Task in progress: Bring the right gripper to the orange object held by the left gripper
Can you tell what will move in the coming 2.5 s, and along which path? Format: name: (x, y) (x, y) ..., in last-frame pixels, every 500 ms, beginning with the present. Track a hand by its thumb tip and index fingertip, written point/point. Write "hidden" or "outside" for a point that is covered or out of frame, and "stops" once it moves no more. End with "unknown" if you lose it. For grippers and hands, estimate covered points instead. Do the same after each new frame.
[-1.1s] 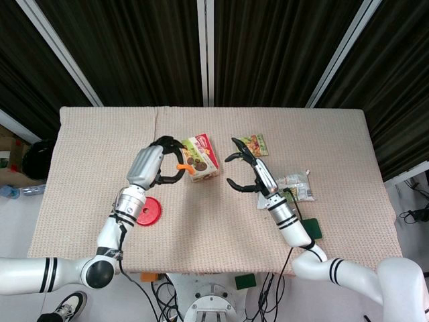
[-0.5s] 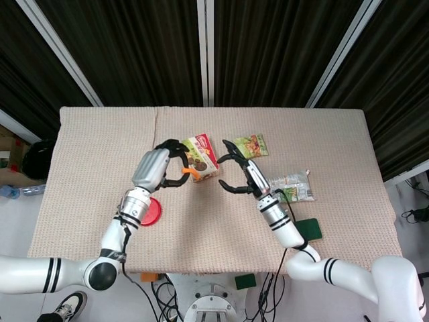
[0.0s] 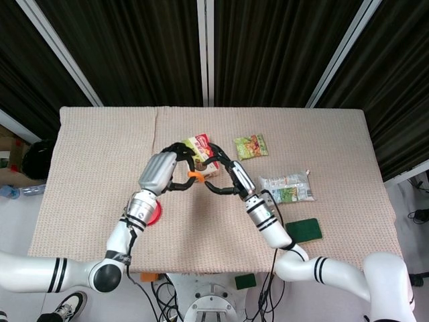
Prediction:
right robot hand: (205, 182)/(203, 164) (202, 180)/(201, 172) (201, 182)/(200, 175) (201, 182)/(202, 177) (205, 182)/(207, 177) (211, 182)/(214, 178)

